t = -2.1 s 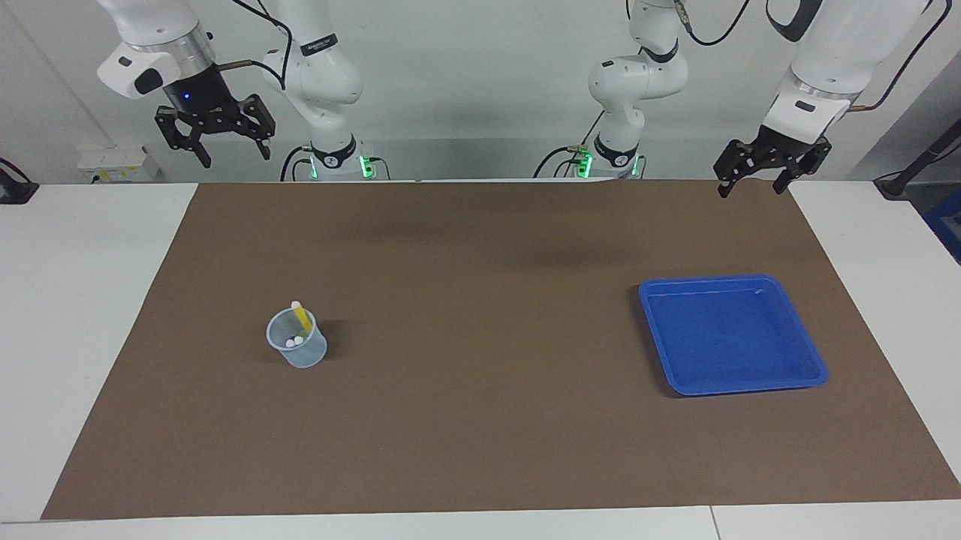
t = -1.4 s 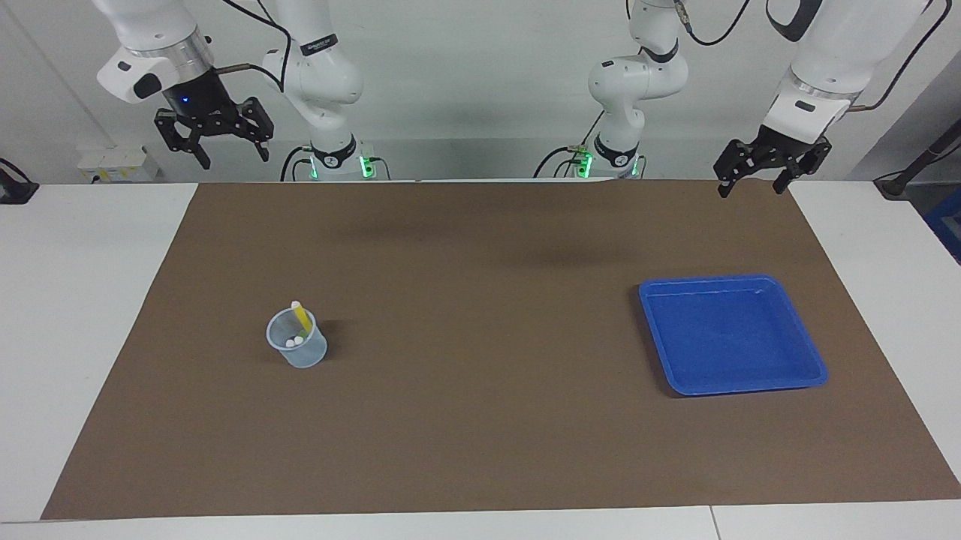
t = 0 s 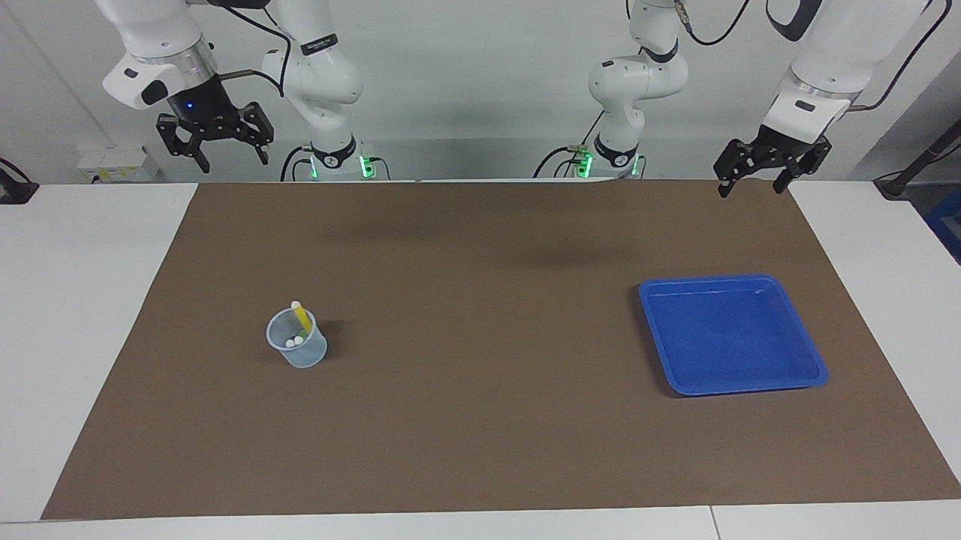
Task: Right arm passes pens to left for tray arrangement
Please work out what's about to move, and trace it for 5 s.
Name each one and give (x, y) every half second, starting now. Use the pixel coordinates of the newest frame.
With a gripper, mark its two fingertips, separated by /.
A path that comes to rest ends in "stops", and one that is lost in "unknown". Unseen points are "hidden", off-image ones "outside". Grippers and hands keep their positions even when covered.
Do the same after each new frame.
yellow pen: (306, 326) (306, 326) (306, 326) (306, 326) (306, 326) (306, 326) (306, 326) (306, 326) (306, 326) (305, 326) (287, 302)
robot's right gripper: (209, 169)/(263, 161) (212, 175)/(267, 166) (217, 197)/(271, 188) (238, 254)/(289, 243) (261, 294)/(307, 284) (276, 306)/(310, 298) (285, 311)/(312, 305) (291, 311)/(311, 306) (294, 311)/(308, 308) (293, 312)/(302, 310) (273, 290)/(282, 287)

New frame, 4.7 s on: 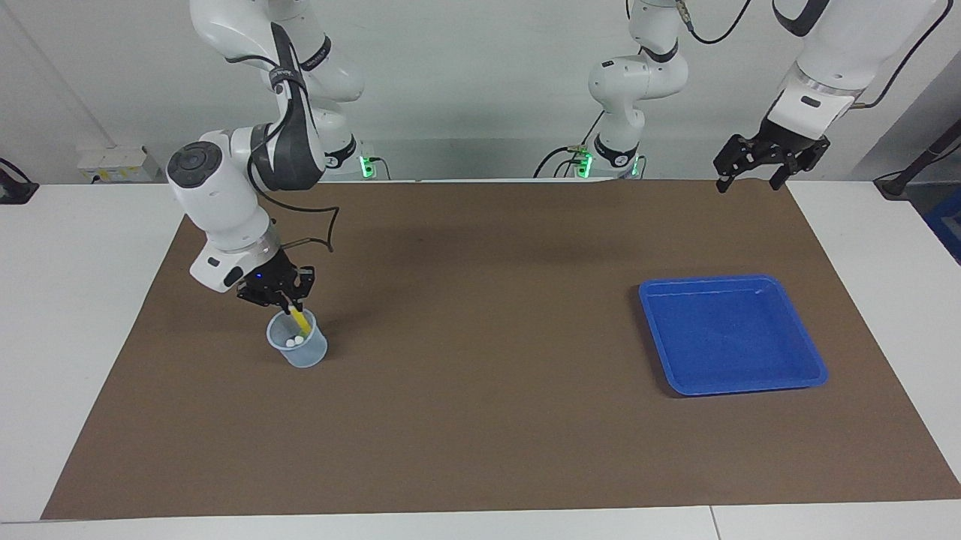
yellow pen: (303, 324) (284, 292) (304, 257) (415, 270) (522, 284) (536, 288) (544, 284) (553, 280) (553, 280) (554, 281) (573, 282)
robot's left gripper: (723, 188)/(773, 185) (715, 187)/(765, 185) (710, 187)/(756, 187) (689, 195)/(724, 194) (663, 218)/(678, 209) (638, 259)/(638, 239) (603, 291)/(595, 268) (569, 294)/(562, 272) (554, 294)/(551, 278) (554, 292)/(553, 286) (566, 290)/(565, 285)
robot's right gripper: (291, 311)/(299, 309) (264, 275)/(273, 273) (284, 241)/(294, 239) (413, 240)/(421, 239) (506, 267)/(512, 268) (519, 272)/(524, 274) (529, 266)/(535, 268) (536, 264)/(542, 267) (536, 265)/(542, 268) (538, 264)/(543, 267) (527, 262)/(545, 271)

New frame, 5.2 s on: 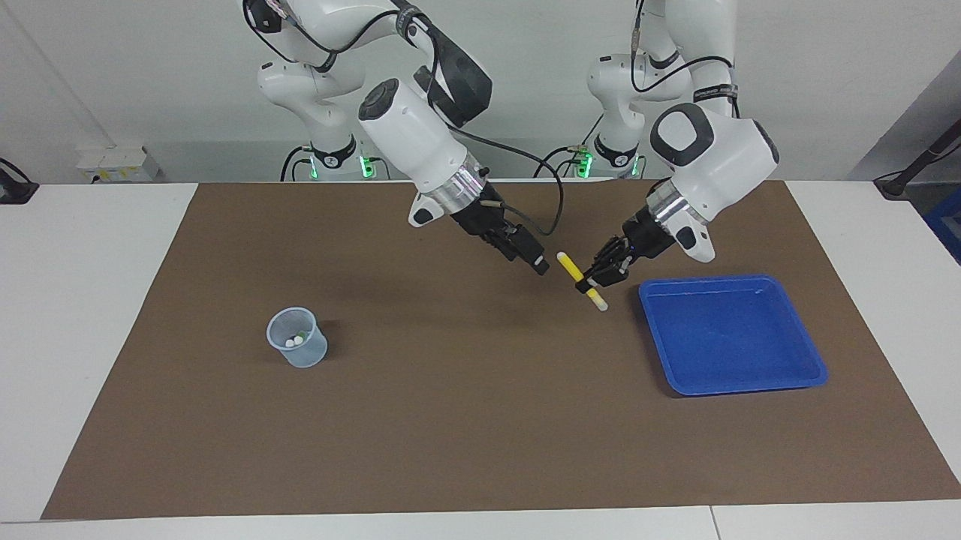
yellow pen: (583, 282) (629, 283) (699, 292) (758, 318) (775, 339) (778, 337) (776, 335) stops
robot's left gripper: (582, 291)/(583, 286) (622, 289)/(627, 287) (694, 296)/(702, 295) (753, 324)/(761, 324) (772, 343)/(780, 343) (776, 341)/(784, 341) (771, 338)/(778, 338) (767, 339)/(782, 337) (761, 337)/(787, 335) (769, 341)/(811, 338) (764, 342)/(804, 337)
robot's right gripper: (515, 259)/(543, 271) (415, 256)/(456, 262) (279, 231)/(331, 228) (232, 222)/(284, 221) (244, 226)/(295, 224) (247, 263)/(297, 257) (266, 309)/(313, 304) (271, 308)/(314, 317) (274, 320)/(315, 331) (276, 334)/(311, 344) (290, 338)/(316, 345)

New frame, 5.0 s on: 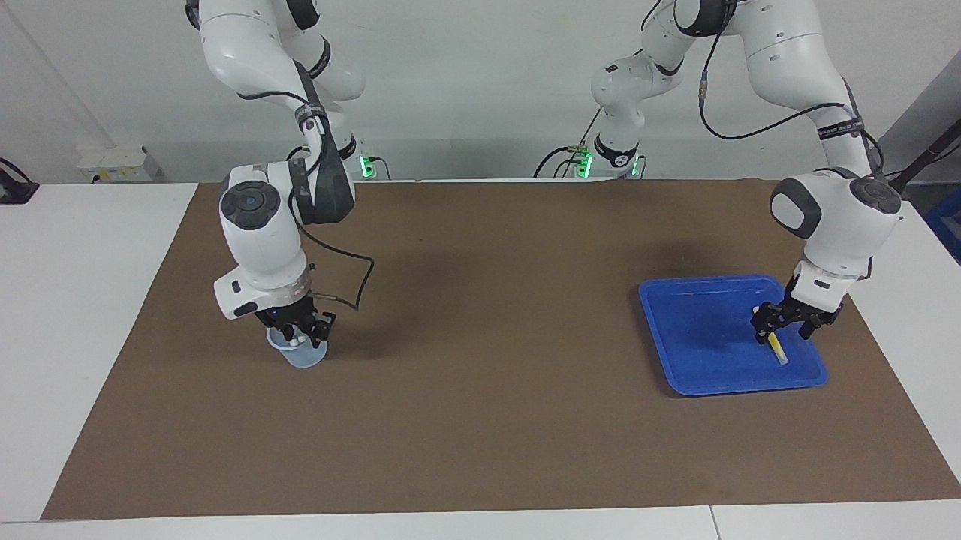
robot's left gripper: (763, 342)/(803, 336) (743, 334)/(777, 324) (728, 324)/(757, 311) (715, 304)/(741, 288) (705, 299)/(729, 281) (690, 296)/(711, 276) (680, 284)/(701, 262) (663, 269)/(683, 246) (656, 261)/(675, 236) (644, 252)/(661, 227) (637, 250)/(651, 221)

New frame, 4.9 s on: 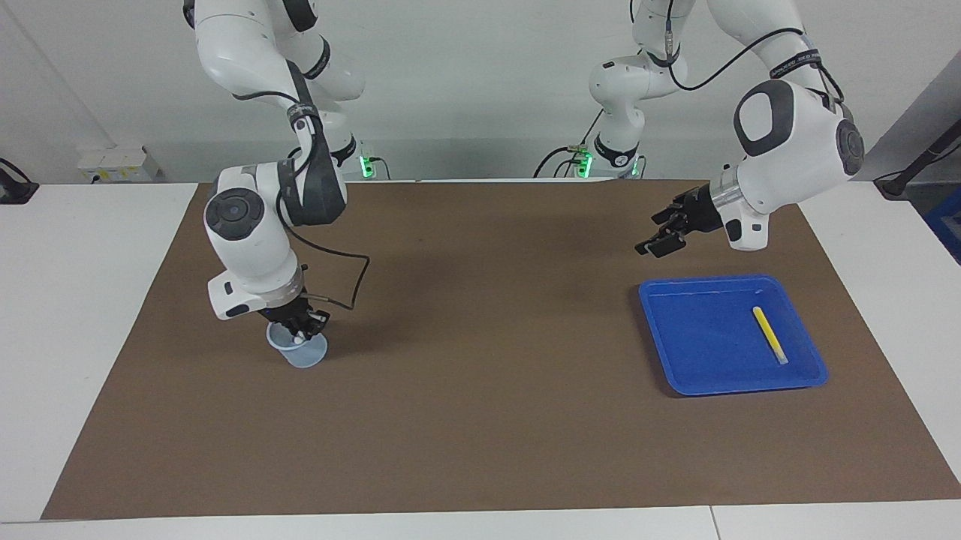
green pen: (297, 348) (302, 346) (304, 342) (299, 331) (294, 296) (324, 270) (394, 261) (467, 266) (499, 273) stops
robot's left gripper: (640, 250)/(655, 223) (627, 248)/(639, 218) (624, 246)/(636, 214) (615, 239)/(623, 204) (611, 241)/(610, 203) (592, 247)/(585, 205) (570, 252)/(558, 211) (539, 262)/(527, 223) (511, 273)/(499, 240) (526, 283)/(513, 251) (508, 286)/(497, 256)
robot's right gripper: (296, 332)/(310, 337) (298, 331)/(307, 334) (296, 327)/(305, 330) (287, 313)/(296, 316) (275, 279)/(284, 280) (307, 254)/(316, 254) (386, 241)/(395, 242) (463, 253)/(470, 254) (482, 258)/(490, 259) stops

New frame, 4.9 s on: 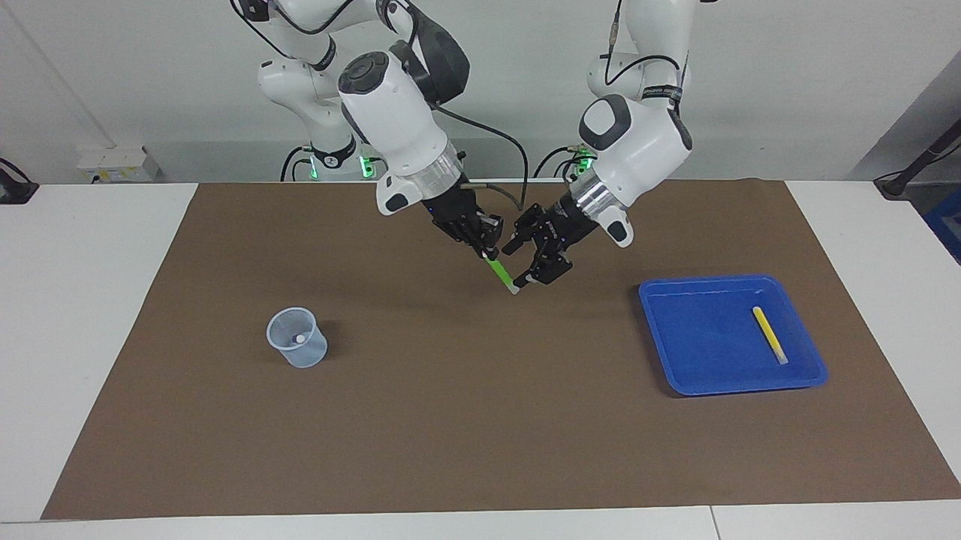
green pen: (500, 273) (501, 271) (502, 270) (508, 269) (522, 266) (540, 257) (612, 276) (675, 298) (722, 319) (728, 328) (731, 332)
robot's left gripper: (517, 285)/(505, 255) (502, 286)/(494, 263) (498, 280)/(495, 274) (504, 279)/(501, 272) (516, 276)/(516, 269) (535, 266)/(537, 261) (601, 284)/(606, 281) (676, 299)/(684, 299) (719, 321)/(726, 321) (723, 333)/(731, 332) (726, 335)/(733, 335)
robot's right gripper: (486, 255)/(493, 257) (486, 255)/(493, 257) (486, 254)/(493, 256) (487, 253)/(497, 255) (449, 249)/(487, 258) (336, 238)/(383, 240) (237, 212)/(288, 210) (246, 197)/(297, 196) (247, 201)/(297, 200) (251, 232)/(301, 229) (257, 291)/(308, 285)

